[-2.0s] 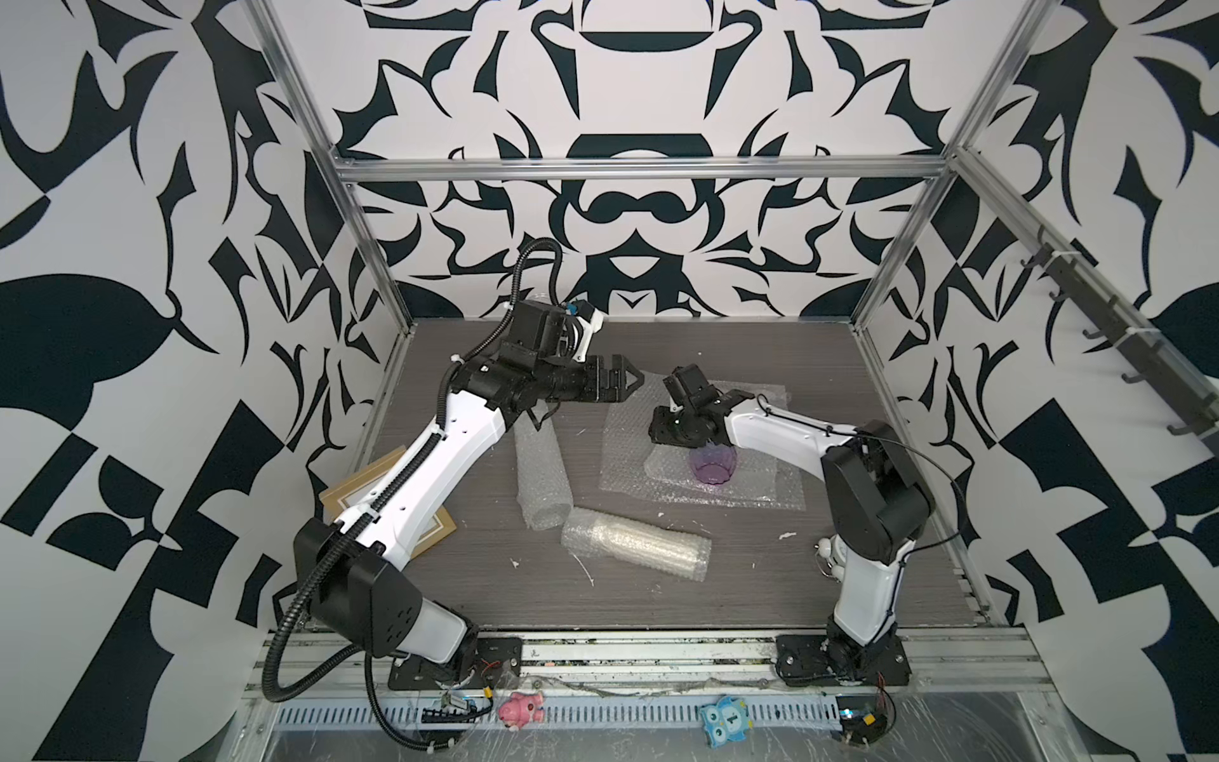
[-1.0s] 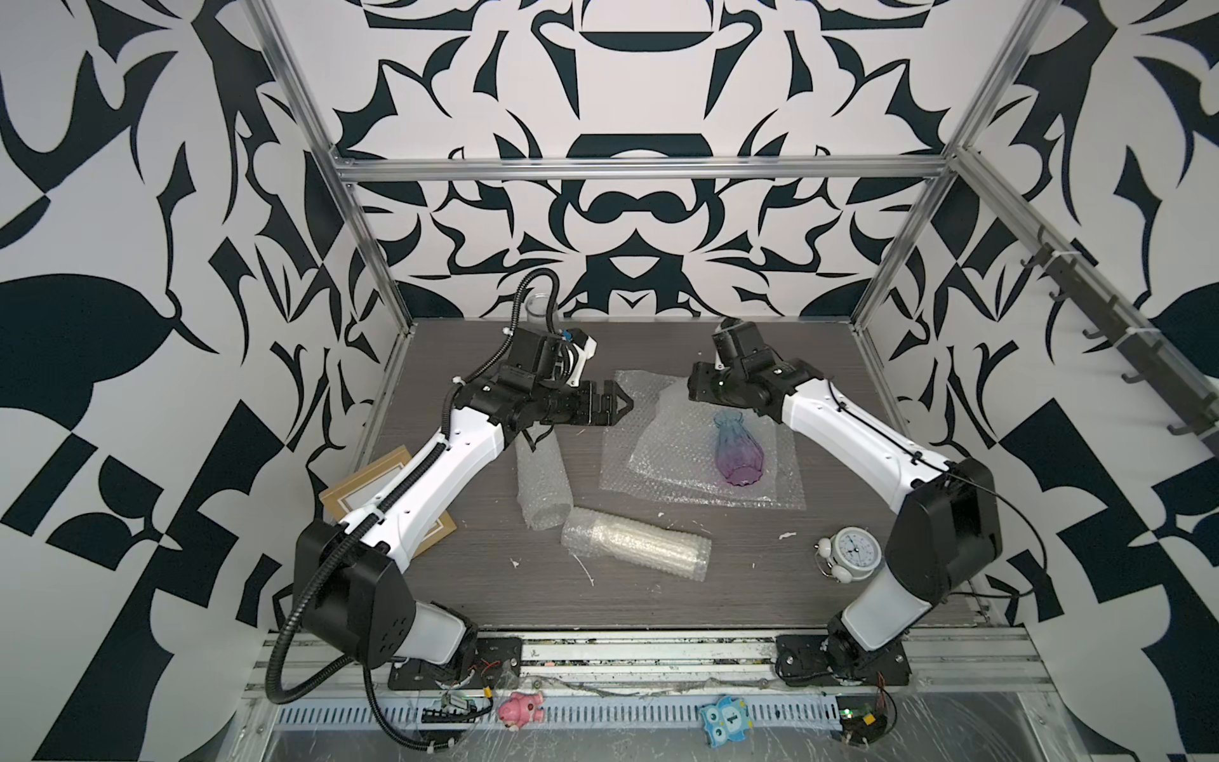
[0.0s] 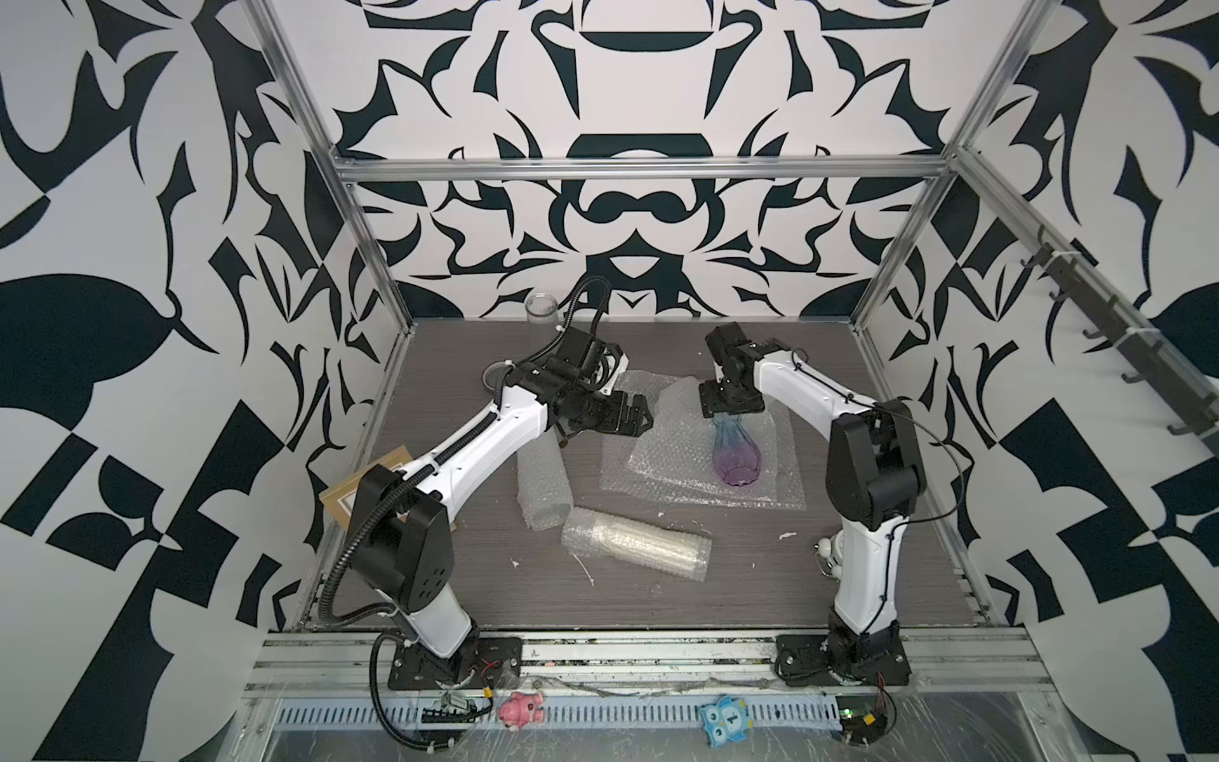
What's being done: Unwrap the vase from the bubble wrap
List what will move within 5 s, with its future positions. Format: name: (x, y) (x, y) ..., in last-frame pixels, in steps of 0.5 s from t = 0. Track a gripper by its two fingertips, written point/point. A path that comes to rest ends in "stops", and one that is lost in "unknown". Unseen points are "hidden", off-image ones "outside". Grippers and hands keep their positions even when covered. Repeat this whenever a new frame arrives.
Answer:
purple glass vase: (735, 450) (735, 450) (735, 450) (735, 450) (737, 459) (739, 469) (742, 470) (776, 419) (808, 386) (813, 356) (808, 345)
left gripper: (653, 415)/(648, 429) (657, 427)/(650, 441) (661, 438)/(653, 453) (661, 432)/(653, 450) (659, 432)/(651, 450) (659, 432)/(651, 450) (659, 432)/(651, 450) (661, 434)/(653, 450) (659, 433)/(652, 450) (653, 429)/(646, 446) (644, 423)/(636, 440)
right gripper: (705, 415)/(735, 415) (707, 419)/(737, 418) (709, 423)/(739, 421) (712, 419)/(739, 419) (722, 429)/(747, 431) (727, 448)/(749, 452) (732, 458)/(752, 464) (767, 406)/(788, 412) (800, 368)/(821, 376) (802, 337)/(823, 343) (798, 328)/(819, 333)

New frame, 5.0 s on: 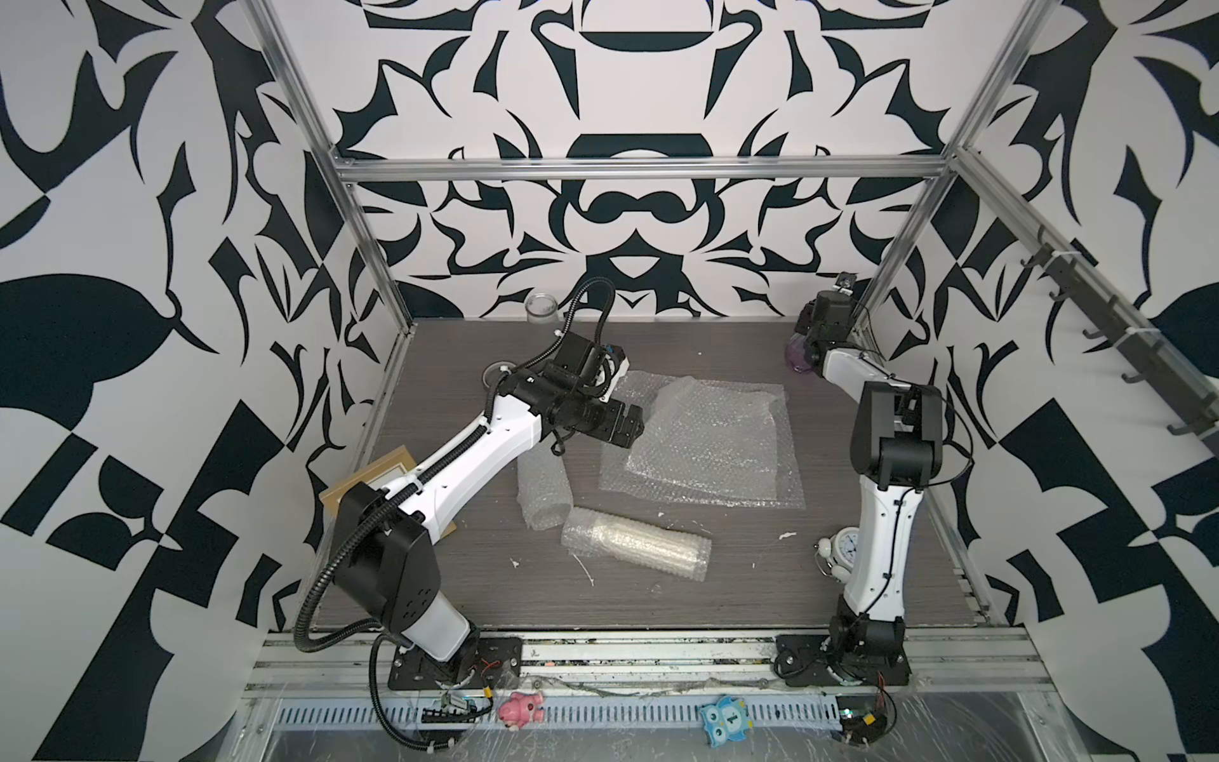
purple glass vase: (808, 345) (760, 333) (749, 331) stops
left gripper: (644, 423)/(636, 440) (644, 423)/(636, 440) (644, 423)/(636, 440) (638, 419)/(631, 436) (633, 415)/(627, 432) (625, 406)/(620, 422) (613, 391)/(609, 406) (609, 387)/(606, 400) stops
right gripper: (798, 328)/(819, 333) (750, 318)/(771, 324) (735, 314)/(762, 320) (719, 337)/(740, 351) (702, 359)/(717, 382) (672, 426)/(692, 451) (640, 514)/(668, 535) (636, 552)/(649, 533) stops

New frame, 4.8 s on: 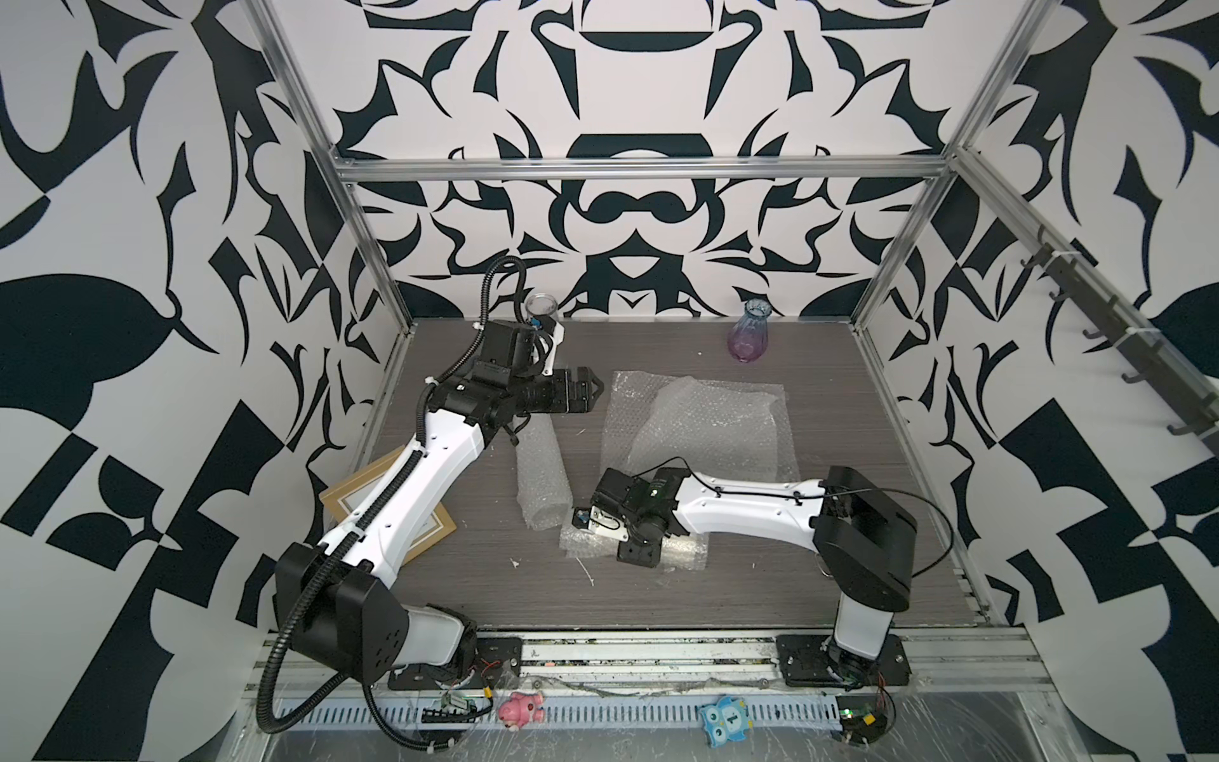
cream ribbed vase: (642, 543) (640, 533) (681, 475) (700, 445) (709, 429) (702, 437) stops
bubble wrap of the cream vase: (634, 541) (632, 531) (677, 471) (698, 441) (709, 424) (702, 431) stops
left gripper: (604, 385)/(602, 396) (602, 383)/(600, 394) (602, 383)/(600, 394) (602, 383)/(600, 394) (602, 383)/(600, 394) (604, 383)/(602, 394) (605, 384)/(603, 395) (616, 393)/(613, 405) (650, 415)/(646, 428) (683, 425)/(680, 439) (688, 416)/(683, 432)
right gripper: (630, 558)/(642, 533) (634, 551)/(646, 526) (664, 482)/(689, 469) (683, 444)/(710, 441) (694, 420)/(721, 426) (687, 423)/(716, 431) (691, 419)/(717, 428) (713, 400)/(724, 415) (720, 423)/(731, 438) (714, 431)/(726, 445) (710, 421)/(723, 437)

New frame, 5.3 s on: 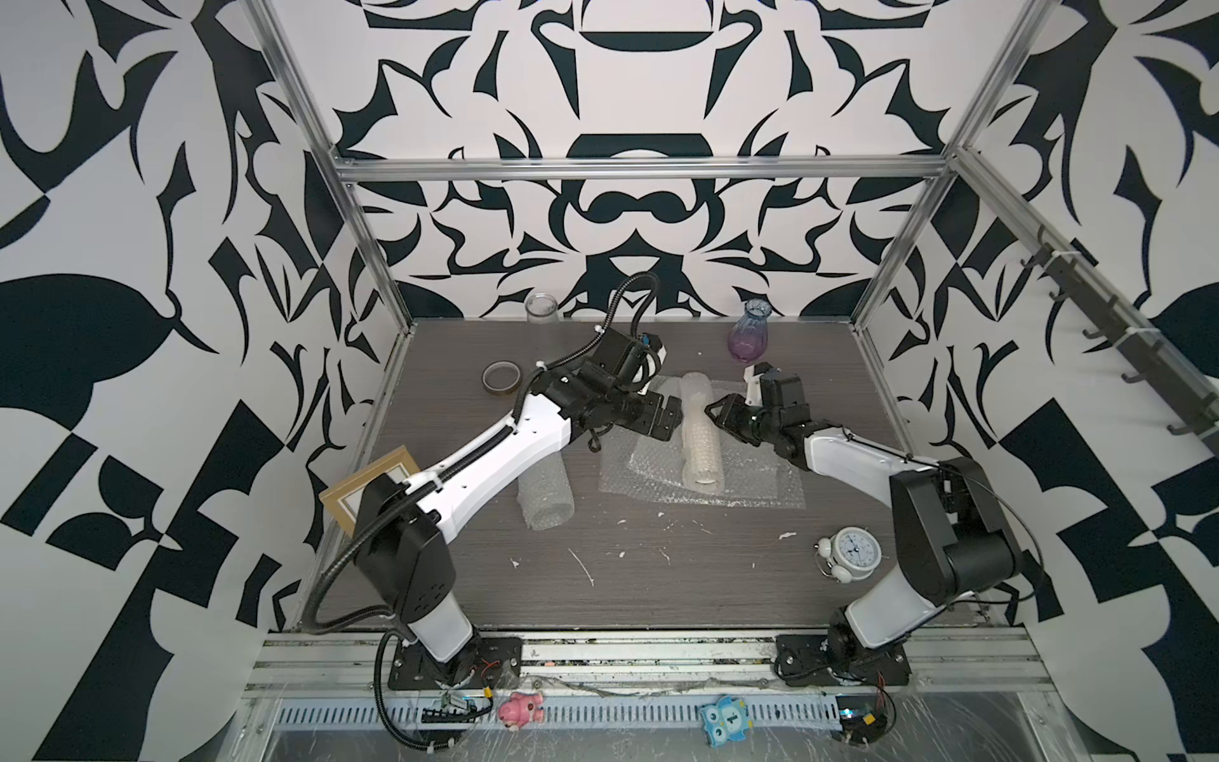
left gripper: (684, 413)/(676, 432) (665, 438)/(653, 457) (657, 431)/(646, 450) (642, 415)/(632, 434) (628, 403)/(618, 425) (622, 399)/(614, 420) (626, 400)/(616, 422) (660, 438)/(649, 459) (702, 486)/(689, 503) (709, 494)/(696, 511) (709, 493)/(695, 511)
right gripper: (705, 408)/(718, 425) (699, 396)/(709, 410) (699, 400)/(709, 411) (688, 394)/(695, 404) (662, 402)/(668, 412) (654, 369)/(661, 383) (694, 375)/(702, 395) (724, 413)/(732, 434) (748, 456)/(757, 477) (748, 451)/(760, 478) (748, 445)/(757, 473)

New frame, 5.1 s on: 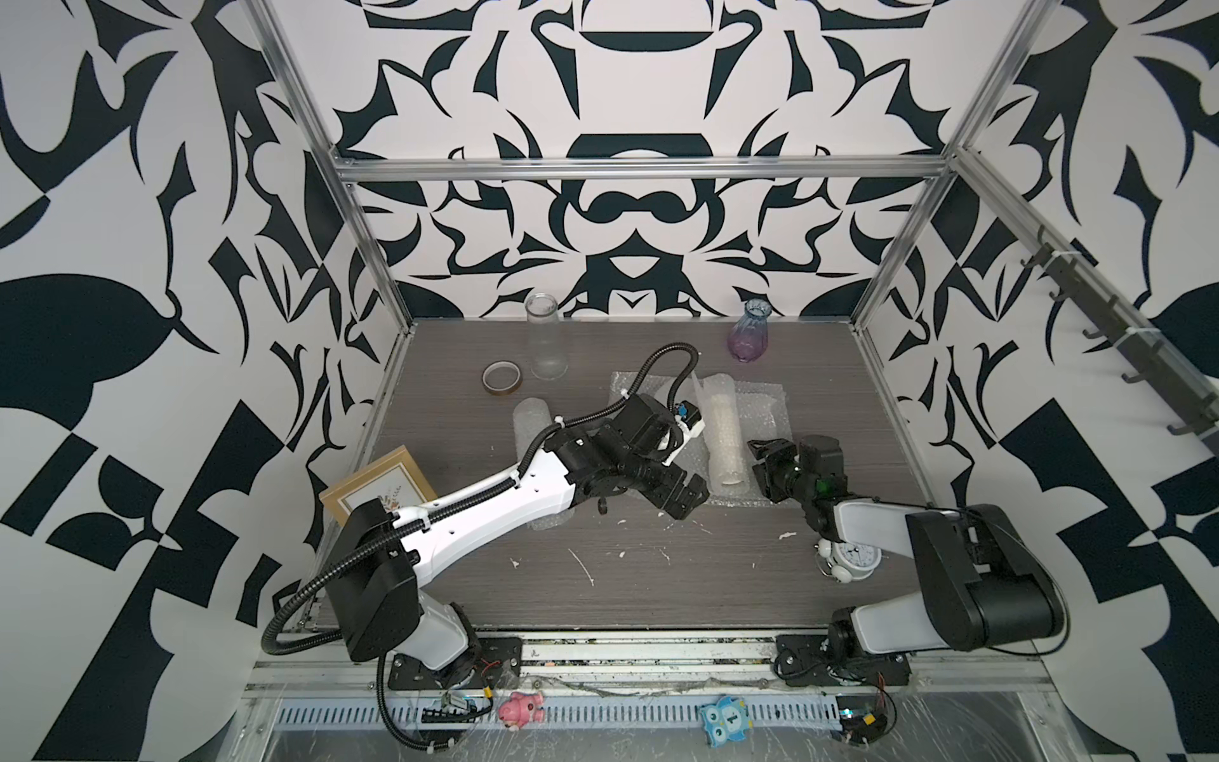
left gripper: (709, 493)/(695, 511) (709, 493)/(695, 511) (709, 493)/(695, 511) (703, 484)/(689, 502) (683, 459)/(671, 478) (649, 426)/(639, 445) (614, 392)/(607, 411) (611, 385)/(606, 402) (678, 436)/(674, 450) (714, 434)/(710, 450) (716, 429)/(712, 442)
right gripper: (749, 444)/(756, 472) (749, 446)/(758, 472) (755, 438)/(766, 465) (744, 427)/(757, 450) (715, 417)/(729, 435) (699, 404)/(709, 424) (683, 390)/(688, 412) (733, 406)/(735, 427) (733, 429)/(737, 446) stops

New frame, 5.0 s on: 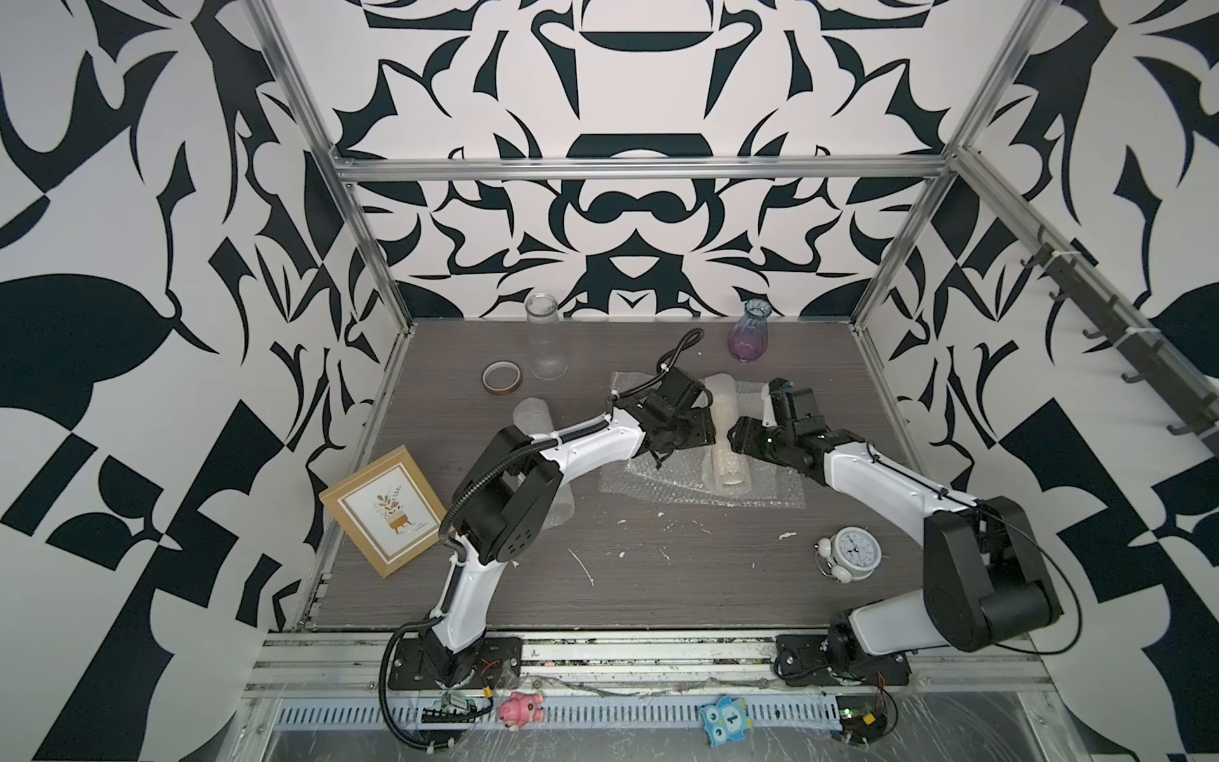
cream ribbed vase: (728, 440) (728, 440) (727, 439) (727, 436) (725, 430) (704, 435) (690, 453) stops
bubble wrap of the cream vase: (720, 436) (720, 436) (719, 435) (718, 432) (712, 423) (689, 427) (676, 442) (672, 446) (676, 446) (684, 446) (691, 447)
left gripper: (716, 429)/(712, 442) (697, 429)/(693, 439) (693, 429)/(689, 437) (696, 427)/(692, 433) (690, 411)/(688, 416) (660, 413)/(658, 419) (647, 434)/(645, 439) (640, 442)/(638, 448) (638, 444)/(636, 450) (646, 437)/(643, 445) (665, 419)/(660, 433)
right gripper: (728, 432)/(733, 450) (711, 422)/(717, 436) (706, 419)/(711, 433) (707, 418)/(712, 431) (704, 410)/(710, 423) (683, 414)/(689, 427) (672, 435)/(678, 448) (671, 438)/(676, 450) (694, 437)/(698, 448) (717, 431)/(720, 444) (699, 424)/(702, 441)

